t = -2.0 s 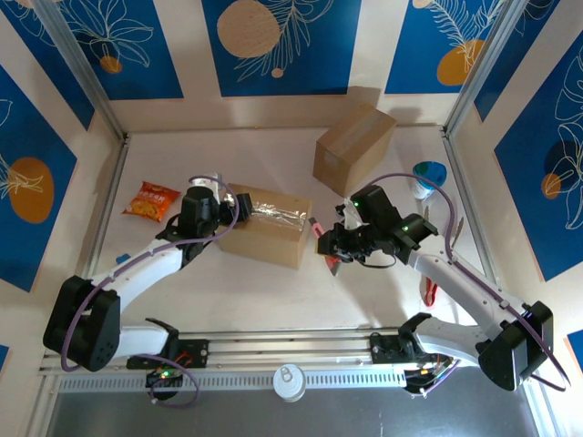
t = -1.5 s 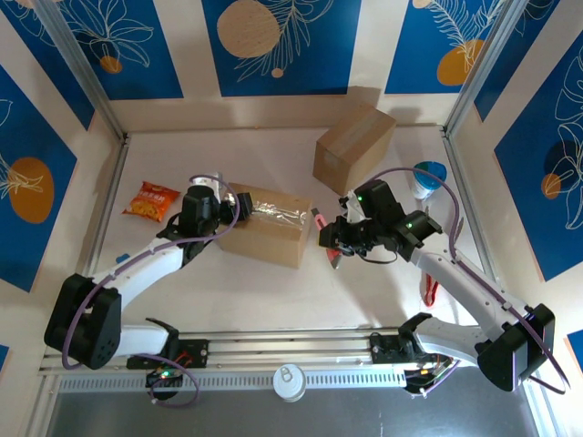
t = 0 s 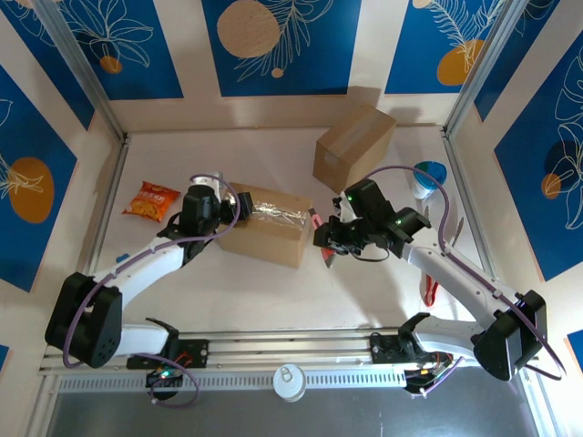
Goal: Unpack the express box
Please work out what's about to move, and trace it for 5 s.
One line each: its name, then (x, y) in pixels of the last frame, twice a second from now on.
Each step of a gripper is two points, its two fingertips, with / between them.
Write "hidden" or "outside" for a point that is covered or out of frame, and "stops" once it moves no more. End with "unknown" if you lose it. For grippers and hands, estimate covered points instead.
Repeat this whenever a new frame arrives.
pink utility knife: (322, 239) (320, 244) (317, 249) (314, 254) (312, 259) (309, 266) (309, 273) (338, 265) (323, 271) (304, 250) (295, 213)
robot's left gripper: (217, 200)/(247, 197) (218, 199)/(247, 196) (218, 199)/(247, 196) (218, 199)/(247, 196) (218, 199)/(248, 196) (218, 198)/(247, 195) (218, 198)/(248, 195) (214, 194)/(245, 192) (209, 146)/(241, 145) (213, 165)/(243, 165) (194, 200)/(225, 198)
robot's right gripper: (314, 243)/(317, 244) (312, 249)/(316, 251) (307, 253)/(311, 255) (305, 259)/(309, 260) (303, 265)/(307, 266) (300, 273)/(304, 274) (299, 279)/(303, 280) (334, 265)/(338, 266) (321, 275)/(326, 275) (306, 255)/(311, 256) (292, 209)/(297, 209)

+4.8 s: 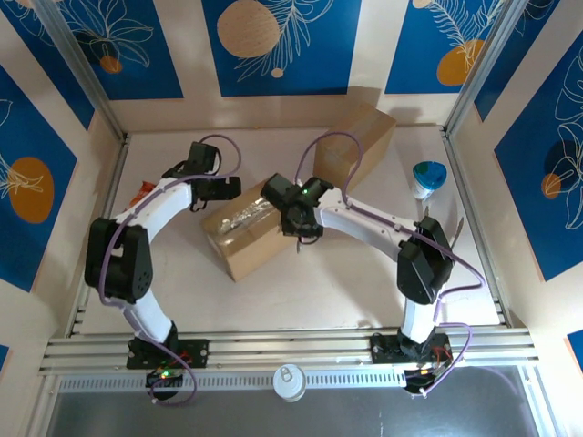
cardboard box with shiny tape: (251, 227) (259, 236) (263, 242) (261, 242) (261, 239) (259, 234) (258, 232) (257, 230) (256, 229) stops
pink utility knife: (299, 223) (289, 199) (303, 204) (327, 248) (315, 262) (310, 248) (311, 243) (313, 239) (313, 234) (312, 227) (311, 226)
robot's left gripper: (204, 190)/(234, 189) (182, 221)/(215, 217) (172, 227)/(207, 222) (180, 197)/(215, 192) (199, 198)/(231, 193) (207, 208)/(237, 204) (208, 207)/(238, 203) (209, 195)/(238, 192) (208, 190)/(238, 189) (212, 189)/(241, 189) (208, 195)/(238, 194)
robot's right gripper: (300, 228)/(305, 229) (277, 196)/(282, 196) (299, 193)/(304, 193) (334, 261)/(340, 261) (308, 268)/(313, 267) (308, 246)/(313, 247) (308, 238)/(312, 239) (310, 243)/(315, 243) (312, 239)/(316, 240) (308, 229)/(312, 229) (306, 228)/(311, 228)

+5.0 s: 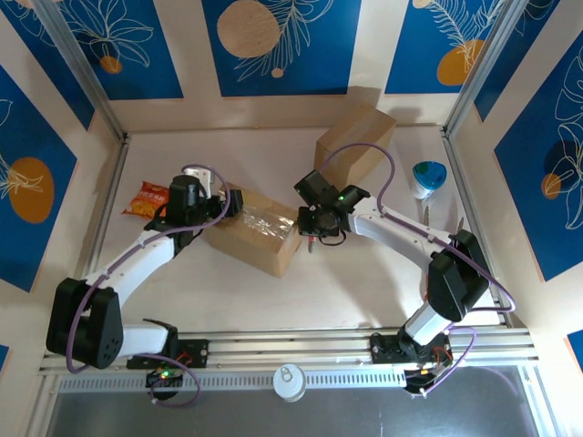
pink utility knife: (311, 226) (312, 225) (322, 243) (322, 250) (315, 250) (309, 250) (306, 250) (305, 250) (304, 250) (301, 253) (298, 258)
robot's right gripper: (306, 228)/(311, 228) (306, 227)/(311, 227) (320, 235)/(324, 236) (304, 264)/(308, 265) (297, 260)/(300, 261) (297, 258)/(300, 260) (297, 255)/(300, 256) (296, 255)/(300, 256) (296, 255)/(299, 257) (291, 258)/(294, 260) (288, 264)/(291, 266)

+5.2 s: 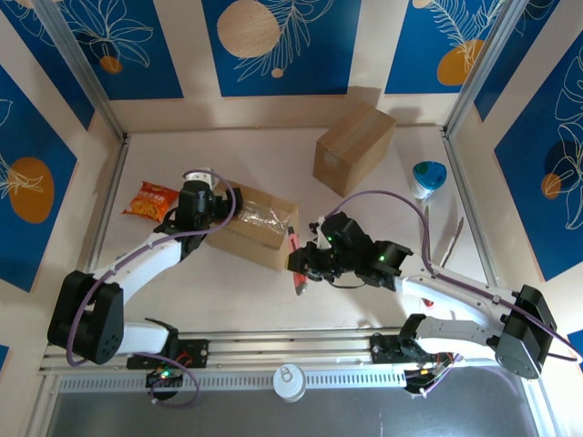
pink utility knife: (296, 260) (292, 268) (295, 273) (319, 264) (343, 252) (339, 254) (332, 255) stops
robot's left gripper: (203, 198)/(234, 194) (204, 197)/(234, 193) (203, 196)/(234, 193) (203, 195)/(234, 191) (202, 193)/(234, 191) (199, 195)/(232, 195) (198, 186)/(232, 187) (187, 213)/(220, 208) (204, 254)/(214, 250) (209, 233)/(219, 229) (205, 237)/(218, 232)
robot's right gripper: (286, 267)/(290, 268) (282, 275)/(285, 276) (281, 283)/(284, 284) (315, 260)/(318, 262) (334, 255)/(337, 257) (330, 257)/(333, 259) (327, 254)/(334, 260) (339, 253)/(362, 272) (292, 180)/(321, 183) (262, 199)/(287, 204) (267, 215)/(292, 223)

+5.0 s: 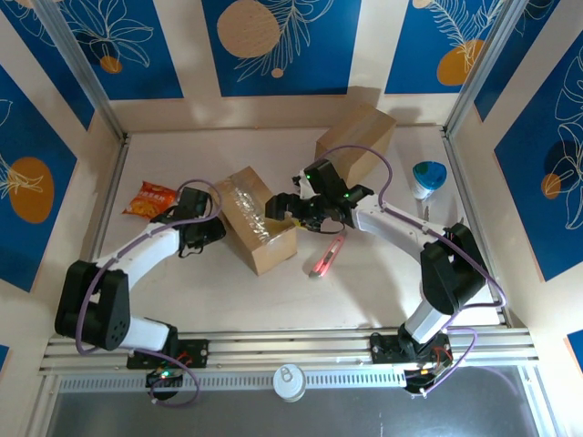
robot's left gripper: (207, 236)/(219, 231) (182, 229)/(211, 217) (195, 226)/(223, 214) (205, 211)/(233, 199) (208, 217)/(237, 206) (209, 222)/(234, 212) (210, 220)/(234, 210) (209, 219)/(234, 209) (205, 221)/(234, 211) (197, 219)/(226, 207) (200, 218)/(226, 204)
robot's right gripper: (267, 215)/(292, 223) (262, 207)/(286, 215) (260, 210)/(284, 217) (261, 215)/(282, 221) (259, 217)/(280, 223) (258, 217)/(280, 223) (255, 217)/(283, 219) (248, 214)/(279, 206) (248, 217)/(279, 207) stops

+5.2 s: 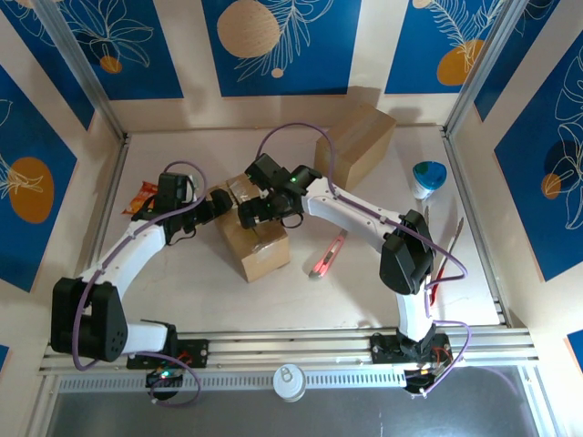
cardboard box with shiny tape: (248, 227) (249, 227) (249, 228) (252, 224) (255, 221) (256, 219) (258, 216) (259, 215) (263, 213) (269, 210) (276, 208)
robot's left gripper: (203, 217)/(228, 203) (203, 217)/(227, 203) (203, 220)/(228, 206) (204, 221)/(228, 207) (208, 223)/(231, 210) (209, 223)/(232, 211) (209, 223)/(232, 212) (209, 223)/(232, 212) (208, 224)/(232, 213) (205, 206)/(230, 196) (202, 200)/(228, 193)
robot's right gripper: (249, 220)/(280, 209) (245, 214)/(275, 201) (245, 219)/(275, 205) (251, 211)/(279, 192) (256, 206)/(278, 187) (259, 197)/(278, 181) (271, 185)/(286, 171) (279, 178)/(284, 174) (290, 173)/(290, 173) (298, 181)/(298, 181) (297, 194)/(297, 194)

